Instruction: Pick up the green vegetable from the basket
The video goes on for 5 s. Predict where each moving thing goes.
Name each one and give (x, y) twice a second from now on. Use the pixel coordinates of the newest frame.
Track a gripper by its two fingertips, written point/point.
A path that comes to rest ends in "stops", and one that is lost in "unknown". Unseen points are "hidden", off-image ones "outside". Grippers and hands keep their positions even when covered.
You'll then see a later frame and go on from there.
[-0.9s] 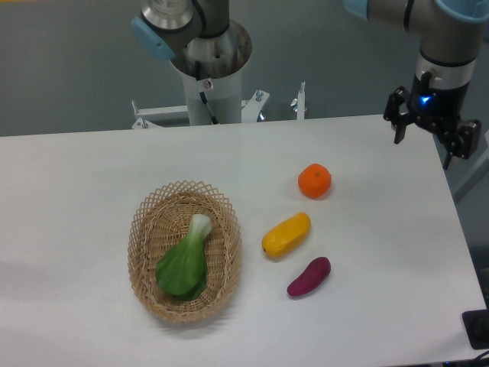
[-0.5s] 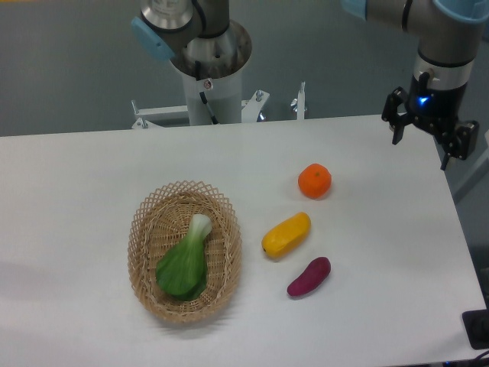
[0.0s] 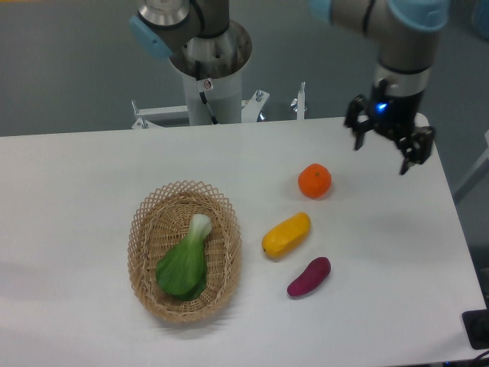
green bok choy: (184, 261) (184, 261) (184, 261) (184, 261) (184, 261) (184, 261) (189, 266) (196, 272) (248, 265) (319, 251) (367, 230)
gripper: (404, 165)/(363, 142) (317, 197)/(276, 181) (237, 225)/(199, 208) (216, 234)/(182, 215) (216, 232)/(183, 214) (211, 232)/(189, 222) (207, 232)/(194, 226) (219, 239)/(205, 233) (269, 228)/(254, 222) (336, 216)/(321, 211) (398, 196)/(383, 190)

